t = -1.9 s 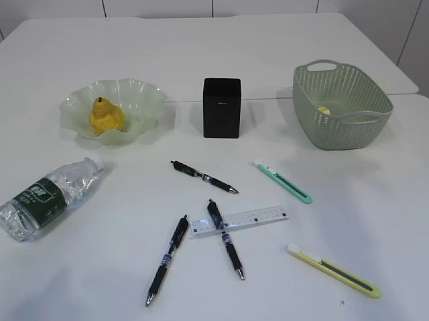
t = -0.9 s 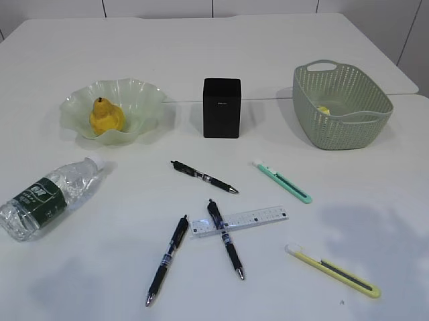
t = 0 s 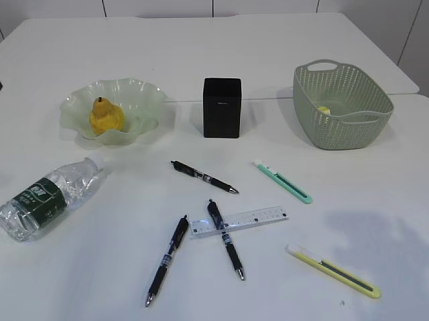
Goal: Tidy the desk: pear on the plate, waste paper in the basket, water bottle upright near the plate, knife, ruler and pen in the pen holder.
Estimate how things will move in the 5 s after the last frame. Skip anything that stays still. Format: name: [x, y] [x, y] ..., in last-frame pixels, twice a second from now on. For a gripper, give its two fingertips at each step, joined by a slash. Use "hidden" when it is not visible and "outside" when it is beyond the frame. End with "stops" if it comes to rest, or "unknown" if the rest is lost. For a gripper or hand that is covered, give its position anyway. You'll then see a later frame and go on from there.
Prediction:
clear water bottle with green label: [51, 197] [51, 197] [51, 197] [51, 197] [51, 197] [51, 197] [51, 197] [50, 197] [50, 197] [50, 199] [48, 188]
robot's left gripper: outside outside/[27, 118] [39, 131]/[73, 142] [38, 143]/[64, 157] [42, 139]/[71, 154] [56, 163]/[84, 177] [60, 175]/[85, 190] [60, 183]/[84, 197] [63, 184]/[79, 194] [63, 189]/[80, 198] [63, 178]/[81, 185]

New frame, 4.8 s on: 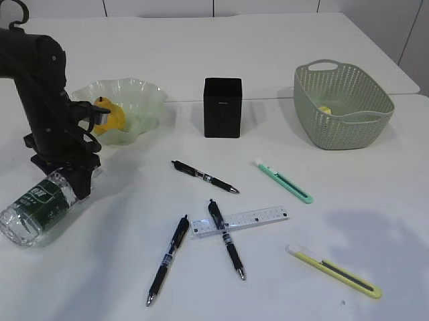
clear water bottle with green label: [50, 201] [47, 170] [44, 142] [20, 144] [8, 130] [25, 118] [65, 136] [69, 148] [71, 143] [72, 140] [70, 143]
robot's left gripper: [65, 189]/[82, 196] [61, 158]/[80, 165] [54, 124]/[75, 129] [17, 124]/[42, 128] outside/[17, 103] [11, 85]/[37, 86] [58, 119]/[80, 120] [61, 133]/[82, 134] [62, 126]/[84, 126] [66, 122]/[87, 125] [65, 123]/[88, 125]

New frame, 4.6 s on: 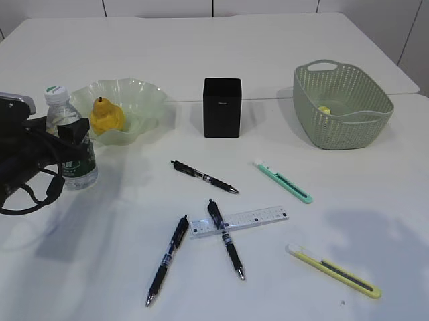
clear water bottle with green label: [72, 140] [70, 143] [67, 147] [64, 150] stops
robot's left gripper: [66, 123]/[87, 125] [64, 123]/[88, 126] [60, 129]/[87, 132] [54, 133]/[81, 136] [56, 133]/[86, 137] [53, 132]/[87, 136] [41, 107]/[77, 112] [26, 93]/[65, 97] outside/[30, 73] outside outside

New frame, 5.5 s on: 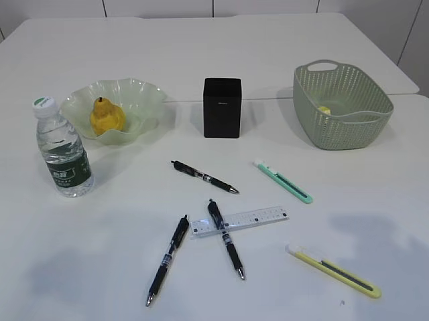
robot's right gripper: outside outside outside [390, 124]/[422, 124] [301, 111]/[325, 102] [286, 131]/[307, 121] [273, 155]/[289, 143] [261, 166]/[277, 153] [263, 172]/[278, 159] [264, 176]/[279, 164] [265, 179]/[280, 166]

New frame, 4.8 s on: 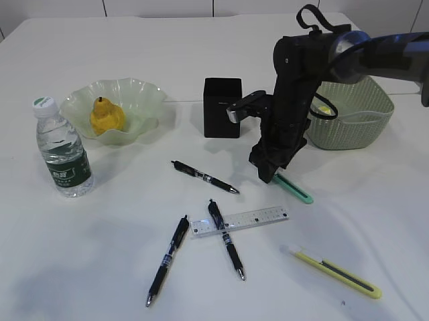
robot's right gripper: [265, 179]/[280, 166] [265, 179]/[280, 166] [264, 178]/[279, 165] [264, 177]/[279, 165] [262, 175]/[278, 163] [262, 175]/[278, 163] [261, 179]/[277, 167] [266, 185]/[282, 173] [270, 188]/[285, 177] [271, 189]/[284, 179] [278, 186]/[285, 179]

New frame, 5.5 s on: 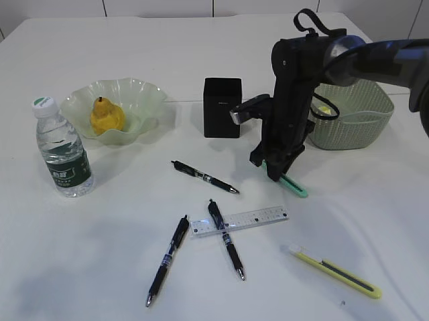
mint green utility knife: [281, 177] [262, 148] [257, 124] [257, 114] [259, 121] [260, 125] [261, 70] [248, 49] [231, 49] [225, 54] [222, 56]
robot's right gripper: [275, 177]/[280, 173] [257, 150]/[264, 147] [251, 122]/[259, 120] [246, 116]/[253, 114] [246, 117]/[253, 116] [255, 129]/[263, 127] [255, 72]/[263, 70] [241, 40]/[250, 39] [224, 46]/[233, 44] [220, 49]/[228, 47] [216, 55]/[224, 53]

